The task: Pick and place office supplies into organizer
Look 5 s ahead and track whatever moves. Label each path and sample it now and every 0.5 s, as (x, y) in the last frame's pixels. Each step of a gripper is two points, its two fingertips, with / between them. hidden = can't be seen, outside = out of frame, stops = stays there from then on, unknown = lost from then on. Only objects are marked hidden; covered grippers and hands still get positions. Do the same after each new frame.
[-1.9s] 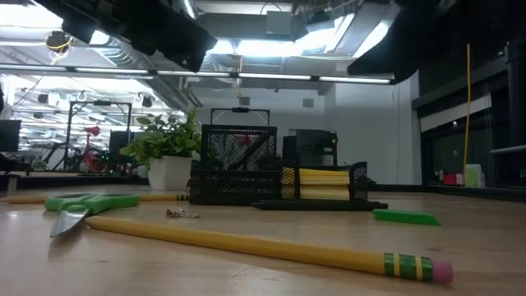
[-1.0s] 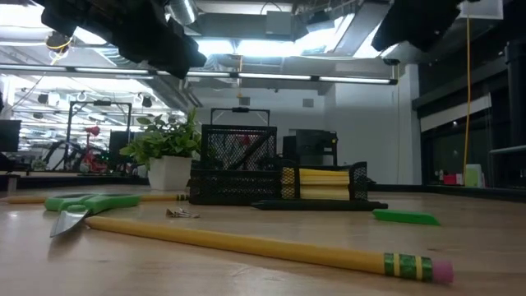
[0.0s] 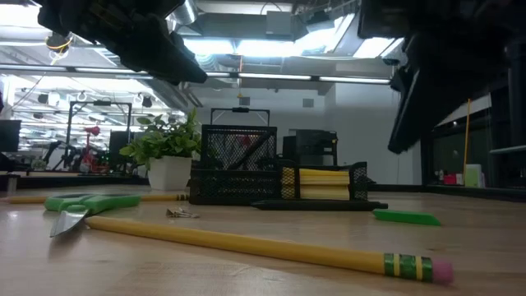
green eraser: (406, 217) (406, 217) (406, 217) (406, 217) (406, 217) (404, 214) (388, 201) (372, 188) (350, 171) (302, 142) (253, 113)
robot's right gripper: (399, 149)/(394, 152) (404, 209)/(396, 205) (392, 211)/(388, 209) (403, 241)/(399, 233) (405, 245)/(402, 237) (406, 243)/(404, 240) (403, 237)/(400, 233) (377, 205)/(375, 203) (336, 167)/(335, 169) (267, 118)/(268, 120) (237, 106)/(239, 107)

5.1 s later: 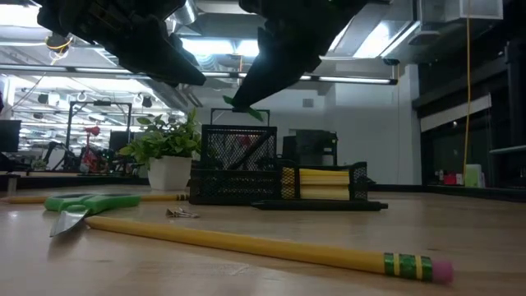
green eraser: (243, 108) (244, 129) (245, 147) (243, 163) (240, 181) (238, 192) stops
robot's right gripper: (235, 106)/(237, 107) (234, 121)/(236, 120) (238, 142)/(241, 140) (238, 154)/(241, 150) (242, 177)/(244, 173) (235, 174)/(239, 169) (234, 173)/(240, 166) (233, 148)/(233, 147) (262, 111)/(262, 111) (289, 89)/(289, 89) (318, 54)/(318, 54)

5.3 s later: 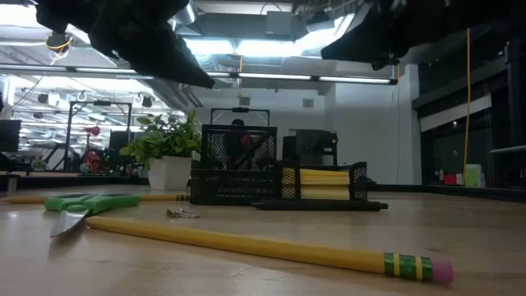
yellow pencil: (97, 198) (97, 198) (97, 198) (97, 198) (97, 198) (97, 198) (97, 198) (98, 198) (99, 198) (100, 198) (104, 179)
robot's left gripper: (211, 83)/(211, 83) (181, 78)/(180, 78) (170, 105)/(170, 105) (164, 133)/(164, 133) (146, 158)/(146, 158) (147, 158)/(146, 157) (137, 193)/(136, 196) (133, 200)/(132, 202) (129, 201)/(128, 203) (128, 202)/(127, 203) (133, 182)/(132, 183)

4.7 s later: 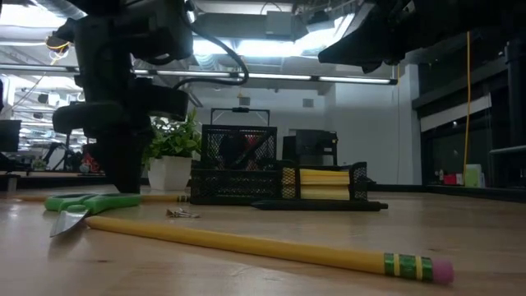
yellow pencil: (100, 198) (105, 170) (138, 116) (179, 67) (216, 49) (238, 61) (248, 91) (249, 112) (249, 144) (249, 150) (249, 150)
robot's left gripper: (130, 202)/(128, 202) (137, 169)/(136, 169) (159, 109)/(158, 109) (201, 41)/(200, 40) (220, 21)/(220, 20) (244, 54)/(244, 53) (253, 86)/(253, 85) (254, 87)/(254, 85) (254, 78)/(254, 74) (237, 52)/(234, 49) (201, 20)/(201, 20)
robot's right gripper: (319, 58)/(319, 58) (319, 58)/(319, 59) (319, 58)/(319, 59) (319, 58)/(319, 58) (319, 58)/(319, 58) (318, 56)/(318, 57) (319, 57)/(318, 57) (319, 57)/(318, 57) (319, 57)/(319, 57) (320, 66)/(320, 67) (289, 124)/(289, 124)

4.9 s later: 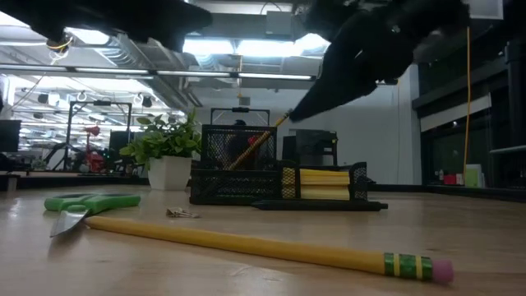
black pen: (320, 206) (320, 206) (320, 206) (321, 206) (323, 206) (325, 206) (327, 207) (305, 179) (259, 116) (238, 90) (232, 91)
robot's left gripper: (209, 19)/(208, 18) (172, 5)/(172, 5) (171, 41)/(171, 41) (174, 55)/(174, 55) (174, 70)/(174, 70) (174, 70)/(174, 70) (174, 70)/(173, 70) (174, 70)/(174, 70) (175, 69)/(174, 68) (175, 75)/(175, 75) (150, 44)/(150, 44)
robot's right gripper: (292, 117)/(292, 117) (289, 106)/(289, 106) (306, 177)/(301, 173) (313, 195)/(309, 192) (319, 216)/(315, 212) (323, 219)/(320, 217) (320, 217)/(318, 216) (299, 187)/(299, 188) (246, 103)/(246, 105) (230, 94)/(230, 95) (226, 92)/(227, 93)

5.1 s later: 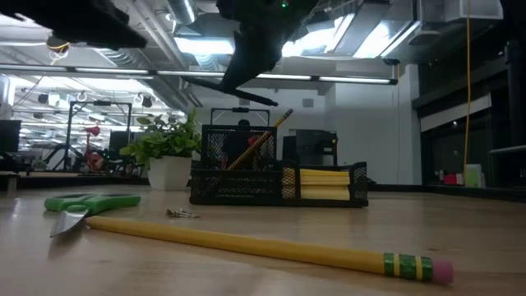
black pen: (230, 91) (224, 85) (235, 93) (238, 100) (236, 127) (235, 159) stops
robot's left gripper: (144, 45)/(144, 45) (126, 50)/(126, 50) (129, 50)/(129, 50) (132, 41)/(132, 41) (132, 41)/(132, 41) (132, 43)/(132, 43) (124, 61)/(123, 60) (130, 82)/(124, 80) (132, 82)/(127, 81) (126, 84)/(119, 83) (123, 84)/(116, 83)
robot's right gripper: (222, 90)/(223, 90) (215, 81)/(216, 81) (232, 84)/(233, 85) (232, 102)/(233, 103) (229, 101)/(234, 105) (211, 62)/(216, 66) (191, 47)/(191, 47) (229, 37)/(229, 37) (252, 13)/(252, 20) (265, 8)/(265, 10) (250, 68)/(250, 69)

